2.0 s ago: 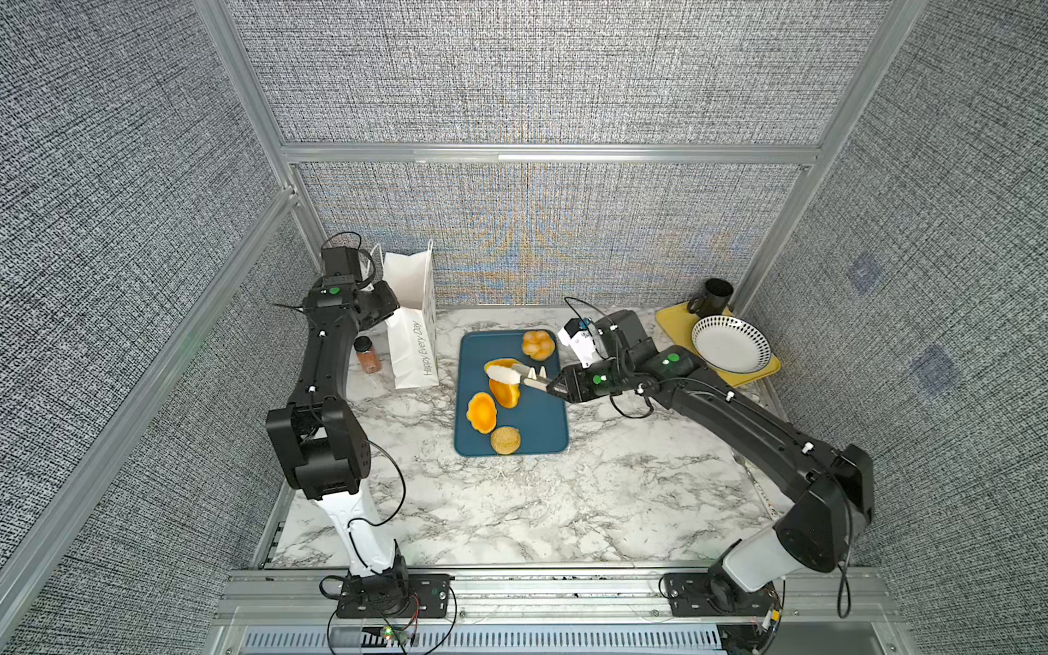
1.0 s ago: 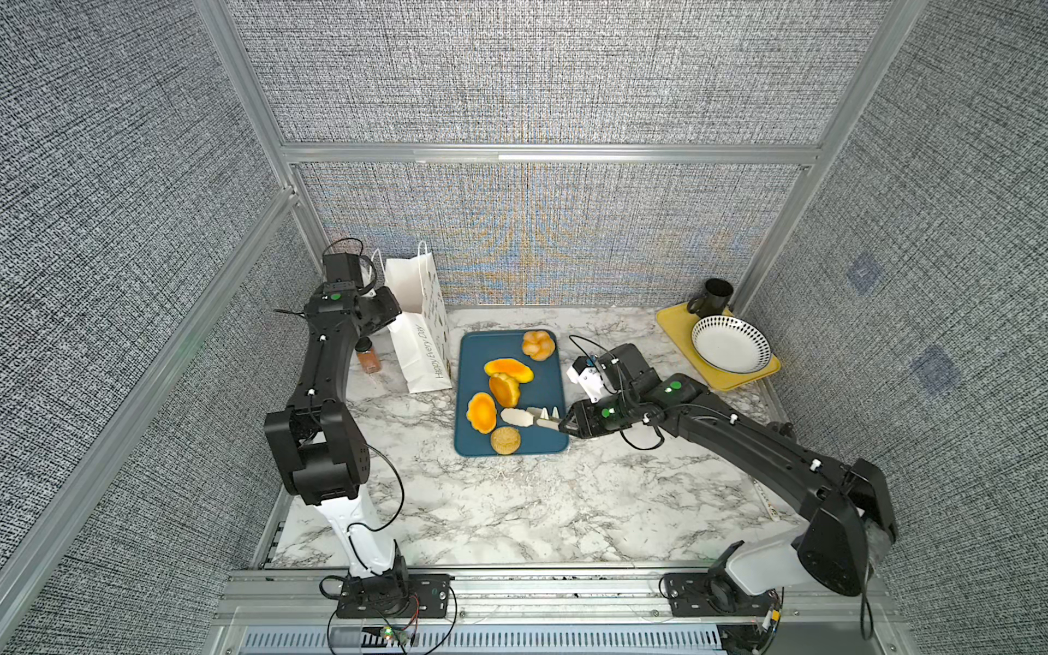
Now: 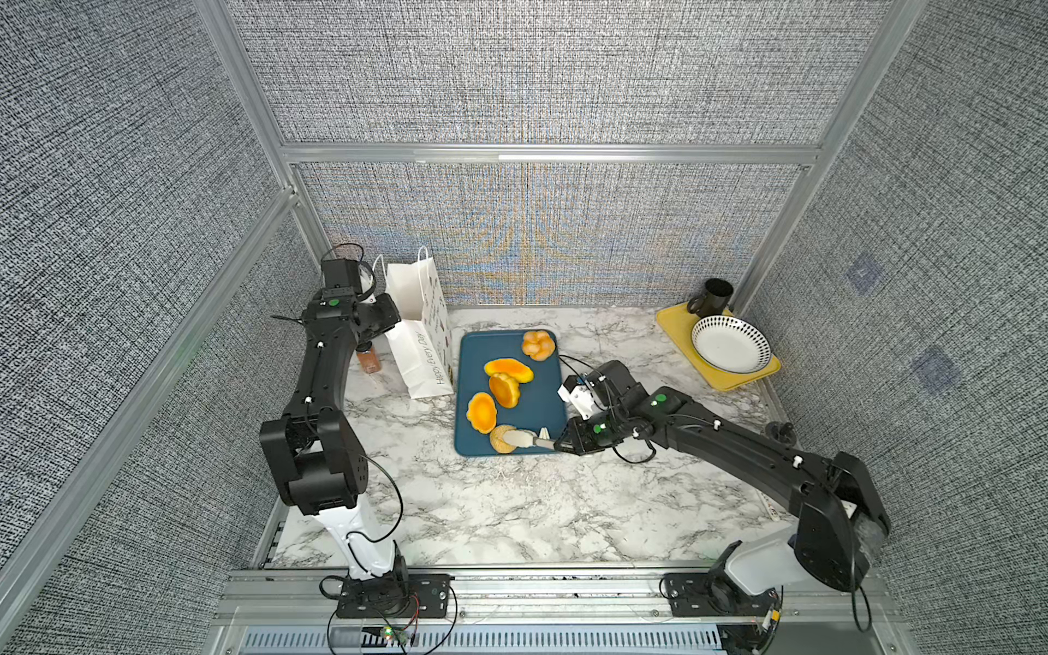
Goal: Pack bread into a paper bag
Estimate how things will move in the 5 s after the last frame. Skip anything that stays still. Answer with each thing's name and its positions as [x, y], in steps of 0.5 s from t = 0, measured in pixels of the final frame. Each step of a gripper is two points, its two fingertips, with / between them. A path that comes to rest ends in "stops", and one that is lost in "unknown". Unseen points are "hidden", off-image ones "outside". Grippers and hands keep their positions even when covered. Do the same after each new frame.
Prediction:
white-tipped tongs: [535, 440] [530, 404] [508, 346] [483, 304] [461, 281] [444, 277] [437, 284] [439, 290] [450, 294] [466, 322] [498, 383]
small round bun: [503, 439] [495, 398] [473, 336] [449, 291] [419, 265] [399, 261] [395, 270] [398, 278] hidden hidden hidden
robot's right gripper: [556, 447]/[562, 446] [555, 420]/[563, 419] [530, 356]/[538, 354] [508, 312]/[516, 311] [495, 294]/[502, 292] [472, 289]/[478, 287] [468, 299]/[474, 297] [468, 303]/[477, 302] [471, 301]/[477, 300] [501, 331]/[507, 329] [534, 397]/[543, 395]

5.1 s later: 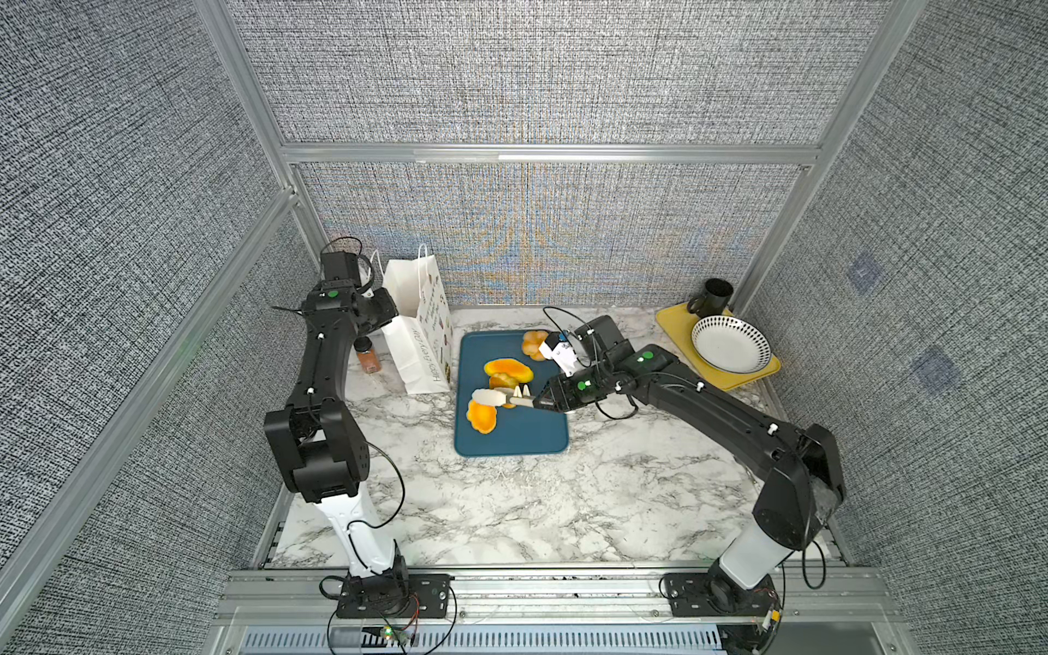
white-tipped tongs: [506, 400] [507, 402] [507, 402] [502, 376] [481, 298] [455, 288] [438, 289] [443, 285] [451, 290] [461, 325] [510, 361]
oval orange bread: [481, 413] [480, 409] [479, 405] [473, 374] [446, 287] [417, 275] [401, 277] [409, 272] hidden hidden hidden
robot's right gripper: [535, 404]/[544, 402] [535, 414]/[545, 412] [530, 407]/[535, 406] [527, 379]/[534, 377] [508, 312]/[514, 311] [487, 302]/[493, 301] [472, 302]/[477, 300] [474, 297]/[480, 296] [475, 293]/[480, 293] [492, 328]/[498, 326] [537, 375]/[545, 374]

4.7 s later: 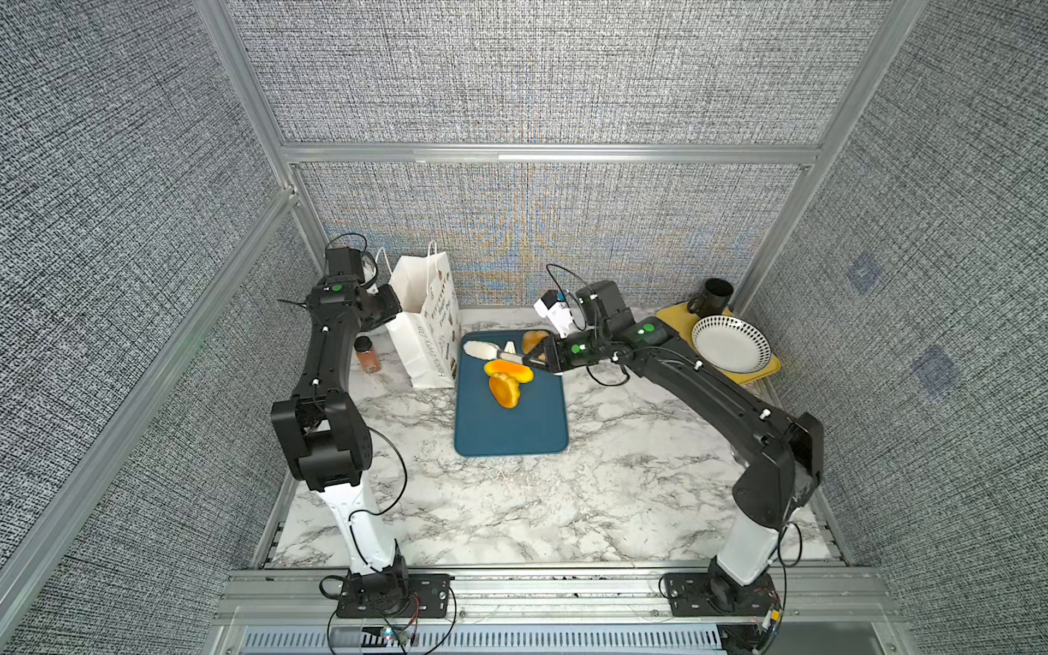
white-tipped tongs: [498, 354] [520, 367] [535, 381] [531, 391] [520, 372] [506, 328] [479, 293] [447, 277] [439, 278] [438, 286] [440, 294]
thick golden bread: [504, 390] [504, 390] [504, 390] [500, 391] [491, 367] [473, 318] [441, 279] [404, 260] [395, 260] [398, 268] [409, 301]
robot's right gripper: [524, 362]/[530, 361] [547, 381]/[556, 380] [560, 385]/[570, 384] [547, 398]/[556, 396] [544, 392]/[551, 390] [528, 331]/[535, 330] [510, 297]/[516, 296] [485, 288]/[491, 286] [471, 291]/[477, 290] [468, 300]/[474, 299] [472, 307]/[480, 306]

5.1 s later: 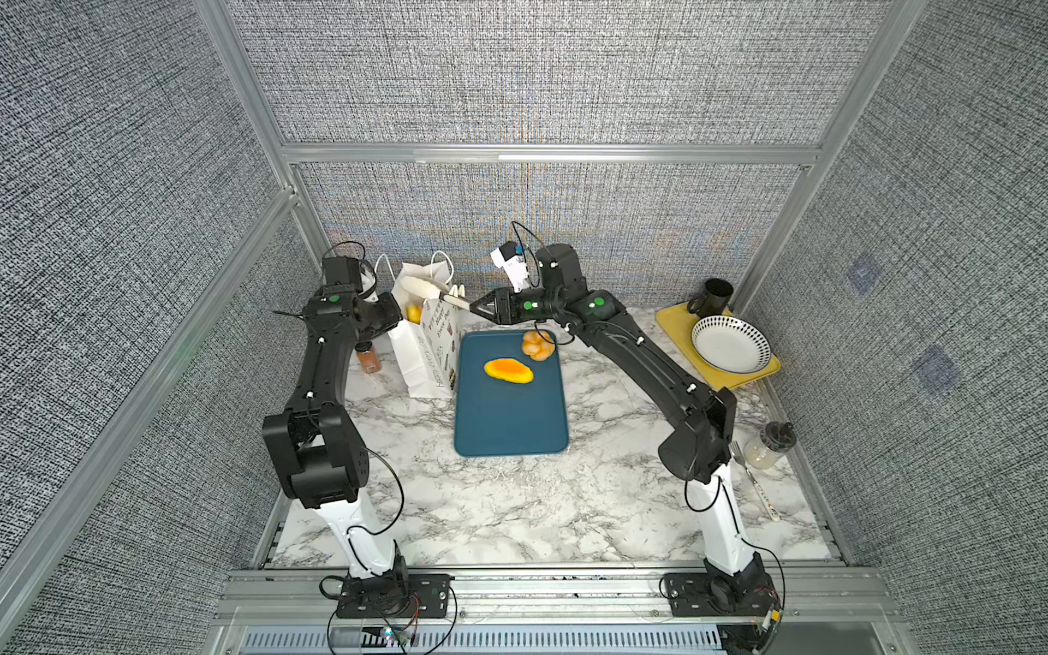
white-tipped tongs: [440, 296] [453, 304] [501, 352] [537, 368] [550, 369] [527, 378] [518, 377] [520, 373] [523, 368] [525, 364] [523, 355]
long yellow-orange bread: [509, 370] [509, 370] [509, 370] [509, 370] [509, 370] [485, 375] [483, 372] [482, 368] [481, 363] [480, 359] [468, 368]
robot's right gripper: [472, 307]/[480, 306] [479, 315]/[486, 313] [526, 371]/[534, 370] [559, 375]/[568, 375] [566, 374]/[575, 374] [546, 381]/[554, 381] [538, 379]/[546, 379] [533, 380]/[541, 379] [530, 392]/[534, 391] [536, 376]/[543, 375] [535, 371]/[541, 370]

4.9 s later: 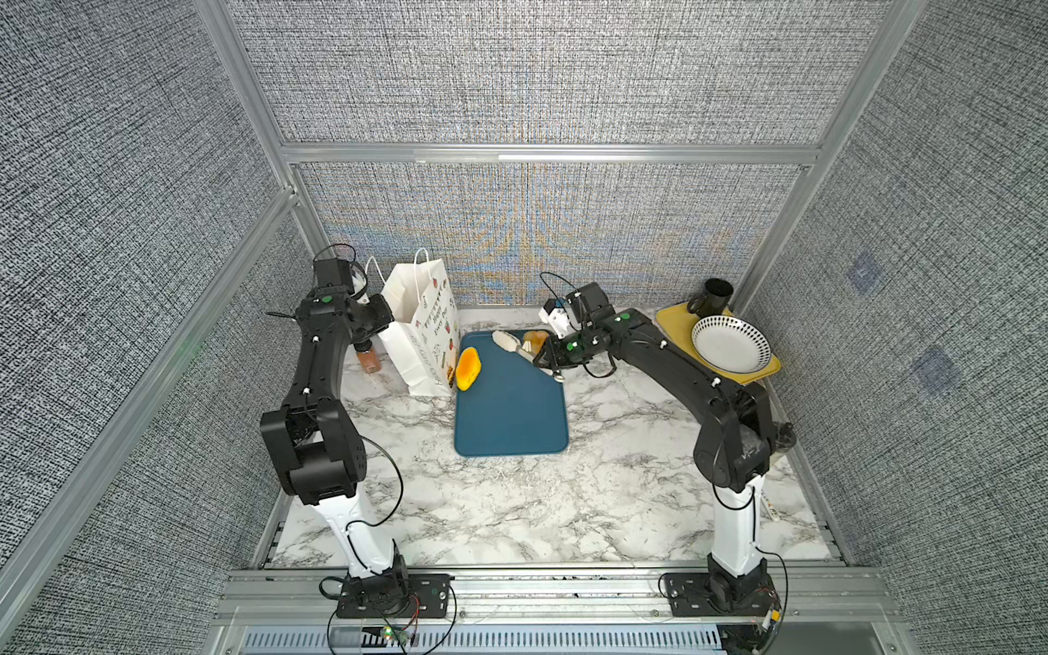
white-tipped tongs: [524, 352] [515, 374] [506, 372] [499, 370] [494, 352] [489, 306] [463, 273] [441, 273] [437, 282] [444, 289] [483, 312]
long yellow-orange bread: [468, 368] [468, 368] [468, 368] [467, 368] [462, 344] [452, 292] [418, 250] [395, 253] [391, 266] [411, 313] [416, 324]
robot's right gripper: [534, 364]/[541, 363] [528, 385]/[534, 385] [520, 379]/[527, 378] [515, 378]/[523, 377] [514, 378]/[519, 378] [509, 323]/[515, 323] [489, 287]/[495, 286] [468, 292]/[472, 292] [466, 299]/[471, 299] [468, 300]/[473, 300] [500, 330]/[505, 330]

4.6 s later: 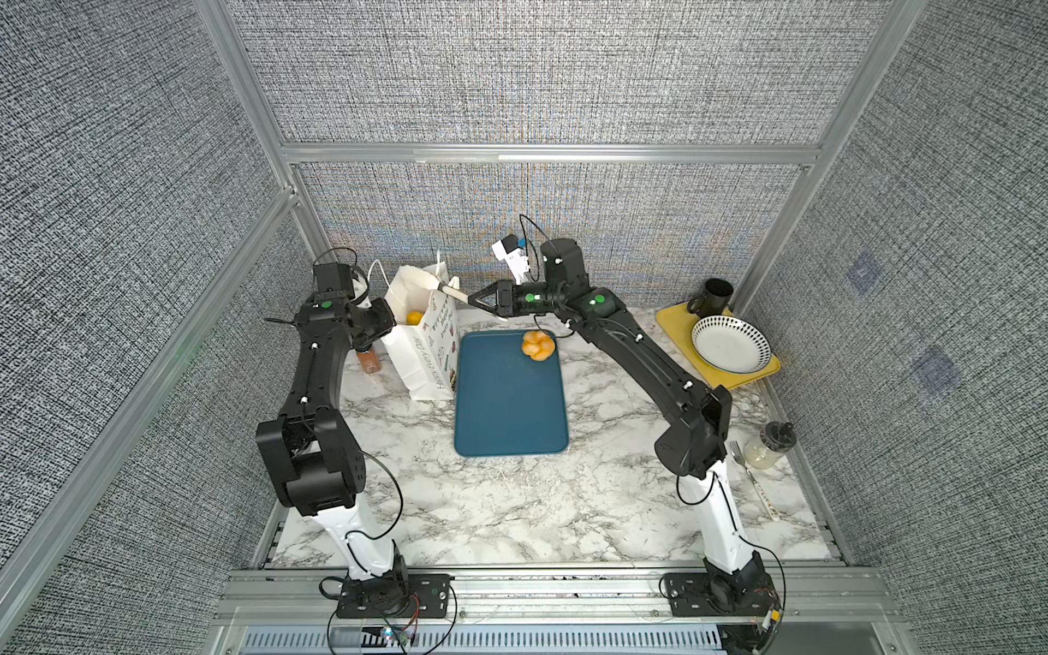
white-tipped tongs: [445, 290] [493, 318] [540, 346] [553, 346] [567, 347] [561, 343] [555, 340] [546, 347] [545, 361] [541, 364] [537, 342]
knotted bread roll: [537, 344] [537, 344] [537, 344] [537, 344] [537, 344] [534, 342] [531, 341] [527, 341] [523, 345] [518, 349] [513, 342]
robot's right gripper: [469, 300]/[474, 300] [518, 342]/[524, 341] [554, 350]/[563, 352] [570, 340]/[579, 343] [577, 352]/[587, 355] [566, 346]/[576, 349] [561, 340]/[571, 343] [550, 360]/[560, 362] [548, 379]/[557, 380] [543, 390]/[551, 391] [538, 356]/[545, 356]

